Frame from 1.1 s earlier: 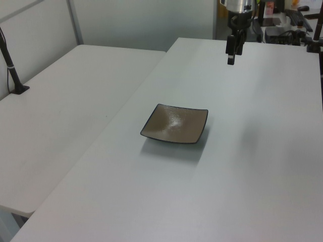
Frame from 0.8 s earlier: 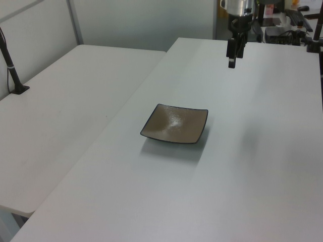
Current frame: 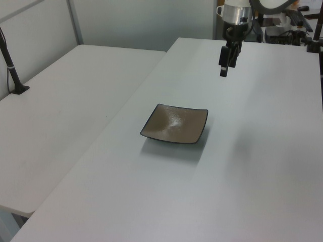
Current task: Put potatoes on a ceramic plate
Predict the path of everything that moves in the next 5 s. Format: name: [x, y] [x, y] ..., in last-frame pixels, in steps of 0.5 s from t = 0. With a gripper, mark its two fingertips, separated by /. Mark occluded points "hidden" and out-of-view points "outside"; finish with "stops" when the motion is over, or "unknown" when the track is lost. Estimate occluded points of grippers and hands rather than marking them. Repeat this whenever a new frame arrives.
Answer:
yellow potato: hidden hidden hidden hidden hidden hidden hidden [265, 241] [260, 241] [245, 228] [223, 187]
gripper: [232, 68]/[224, 77] [232, 87]/[223, 97] [242, 113]/[235, 126] [251, 146]/[246, 162] [262, 187]/[259, 209] [272, 213]/[272, 239] [276, 231]/outside outside outside [255, 227]/outside [234, 187]/[230, 200]

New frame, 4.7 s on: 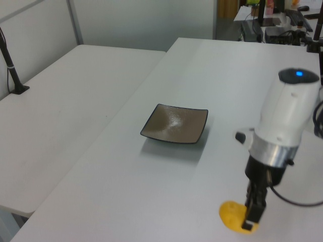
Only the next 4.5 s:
yellow potato: [238, 217] [213, 167] [196, 131] [186, 114] [174, 115] [173, 119] [178, 124] stops
gripper: [247, 212]/[246, 228] [224, 169]/[219, 180] [200, 119]/[191, 126] [195, 114]/[186, 121] [194, 115]/[181, 124] [194, 112]/[179, 122] [208, 106]/[195, 119] [235, 74]/[228, 87] [245, 57]/[237, 68] [246, 54]/[238, 63]

